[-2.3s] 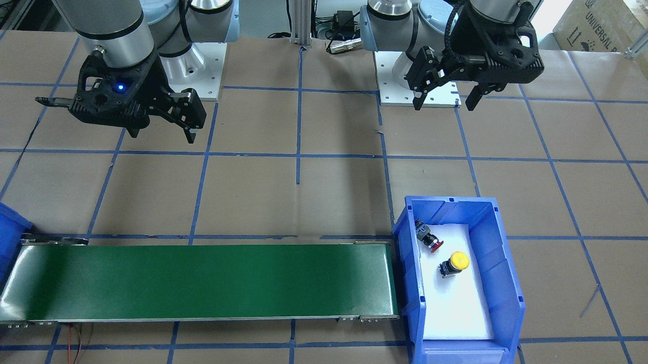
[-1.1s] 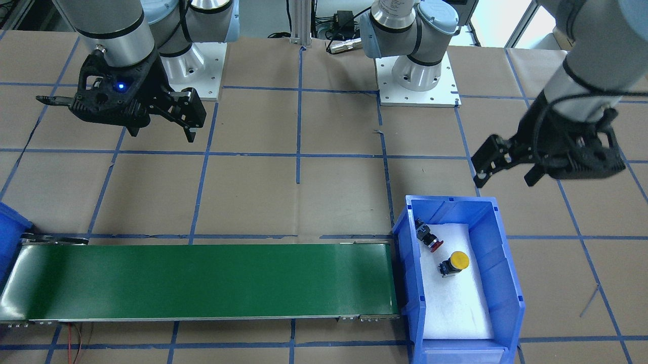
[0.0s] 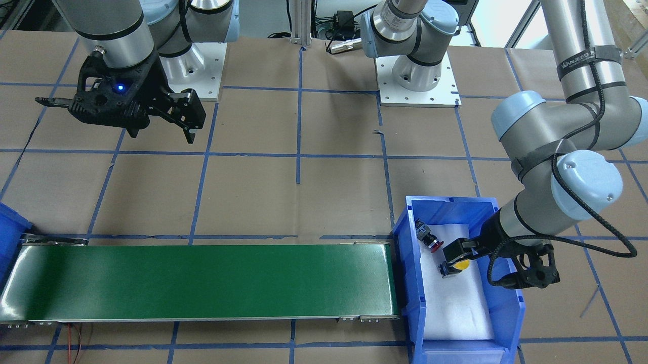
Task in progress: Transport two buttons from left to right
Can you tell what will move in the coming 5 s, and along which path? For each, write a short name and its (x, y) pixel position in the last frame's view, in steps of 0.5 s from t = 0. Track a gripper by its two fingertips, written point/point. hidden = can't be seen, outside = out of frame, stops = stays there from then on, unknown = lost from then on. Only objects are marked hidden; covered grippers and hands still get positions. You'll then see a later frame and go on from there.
yellow push button: (455, 264) (455, 264) (455, 264) (460, 263) (466, 261) (431, 255) (391, 249) (368, 253) (353, 262) (338, 271) (330, 273)
robot's left gripper: (487, 255)/(449, 261) (479, 256)/(443, 262) (475, 259)/(441, 264) (463, 258)/(442, 261) (471, 254)/(455, 257) (467, 232)/(448, 235) (402, 226)/(382, 229) (360, 254)/(341, 257) (352, 260)/(334, 262) (352, 263)/(331, 265) (365, 260)/(323, 264)

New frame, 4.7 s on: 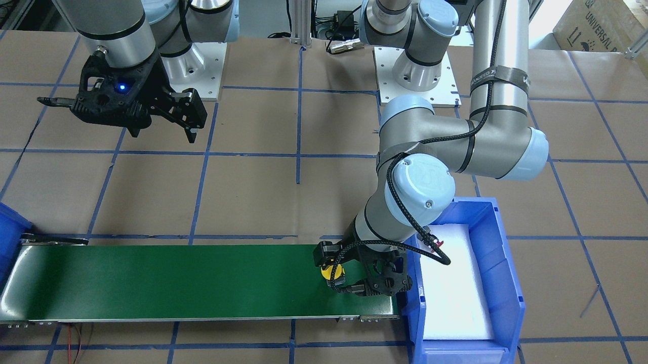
yellow push button: (333, 274) (329, 273) (325, 272) (318, 272) (311, 272) (304, 272) (297, 272) (290, 272) (283, 272) (276, 272) (269, 272)
robot's left gripper: (358, 261)/(327, 265) (369, 258)/(326, 262) (460, 256)/(414, 259) (519, 243)/(479, 248) (520, 240)/(485, 250) (500, 232)/(473, 251) (476, 228)/(458, 243) (460, 223)/(443, 239) (453, 226)/(437, 242) (453, 232)/(435, 246) (452, 234)/(433, 247)

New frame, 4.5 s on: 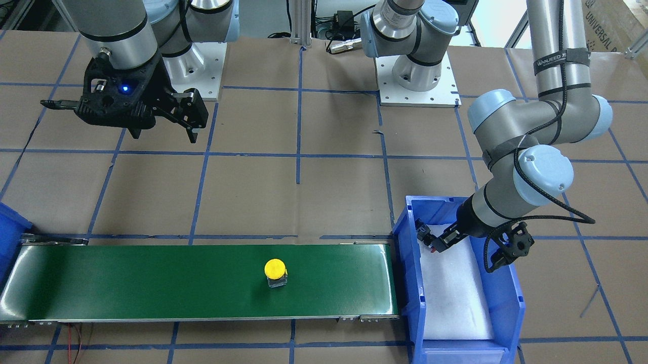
yellow push button: (275, 272) (269, 272) (262, 273) (255, 273) (248, 273) (241, 273) (234, 273) (227, 273) (220, 274) (212, 274) (204, 274)
robot's left gripper: (453, 232)/(435, 246) (451, 234)/(433, 247) (446, 234)/(428, 246) (444, 235)/(427, 246) (443, 236)/(427, 247) stops
robot's right gripper: (193, 139)/(140, 135) (193, 139)/(141, 135) (193, 139)/(141, 135) (193, 139)/(141, 135) (193, 139)/(141, 135) (191, 139)/(138, 136) (174, 142)/(121, 136) (141, 140)/(85, 135) (88, 142)/(31, 137) (59, 143)/(3, 138) (66, 168)/(12, 165)

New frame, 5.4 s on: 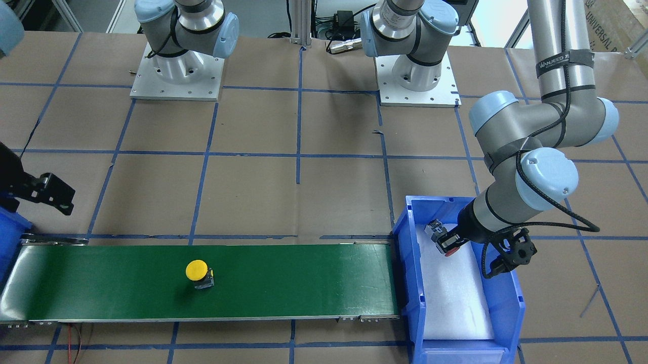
yellow push button: (198, 274) (191, 274) (184, 274) (177, 274) (170, 274) (162, 274) (154, 274) (146, 274) (139, 274) (131, 274) (124, 274)
red push button: (441, 238) (433, 234) (424, 230) (415, 227) (400, 244) (385, 263) (369, 281) (359, 284) (349, 286) (340, 287) (333, 287)
robot's left gripper: (449, 242)/(439, 248) (474, 217)/(463, 224) (463, 195)/(450, 202) (426, 228)/(412, 235) (400, 266)/(387, 273) (389, 278)/(376, 285) (380, 288)/(367, 294) (367, 282)/(347, 292) (377, 272)/(340, 290) (430, 238)/(388, 253) (487, 181)/(442, 195)
robot's right gripper: (67, 210)/(16, 207) (67, 262)/(18, 260) (63, 279)/(15, 278) (67, 276)/(17, 281) (72, 264)/(19, 281) (73, 261)/(20, 283) (78, 260)/(27, 281) (80, 262)/(30, 288) (69, 255)/(31, 295) (60, 250)/(32, 294) (58, 248)/(32, 293)

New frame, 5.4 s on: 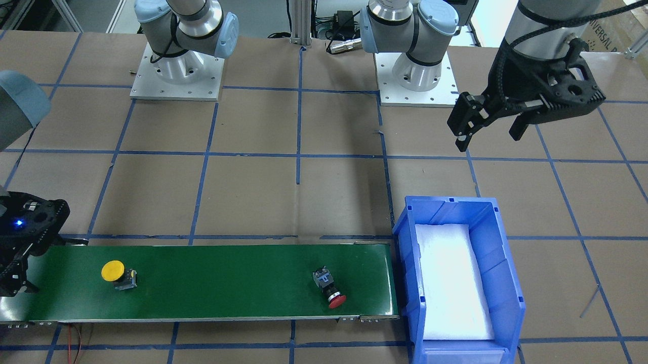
yellow push button: (118, 274) (111, 274) (104, 274) (97, 275) (89, 275) (82, 276) (75, 278) (68, 279) hidden hidden hidden
red push button: (328, 287) (322, 287) (316, 287) (309, 287) (302, 287) (295, 287) (288, 288) (281, 288) (274, 288) (267, 288) (260, 288)
robot's left gripper: (509, 141)/(460, 151) (507, 115)/(457, 124) (498, 122)/(450, 130) (497, 124)/(449, 132) (484, 126)/(437, 131) (490, 124)/(442, 130) stops
robot's right gripper: (59, 247)/(32, 292) (62, 249)/(38, 294) (61, 252)/(42, 298) (65, 251)/(48, 298) (73, 252)/(58, 298) (76, 255)/(61, 300) (77, 262)/(65, 299) (66, 274)/(60, 291) (20, 268)/(9, 287) outside outside

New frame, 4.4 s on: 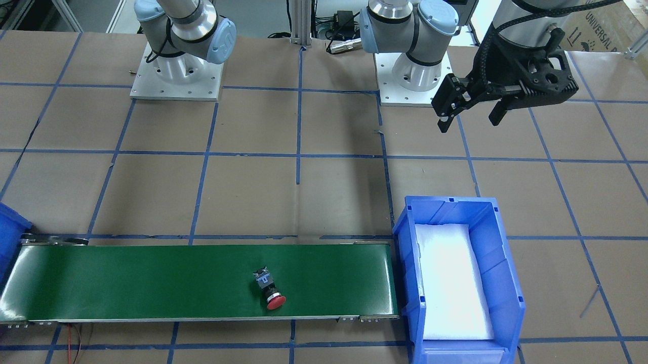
red push button: (268, 288) (262, 288) (255, 288) (249, 288) (242, 289) (235, 289) (228, 289) (222, 289) (214, 289) (207, 289) (200, 289)
robot's right gripper: outside outside outside outside outside outside outside outside (18, 221)/outside (55, 229)/(24, 271) (80, 239)/(39, 276)

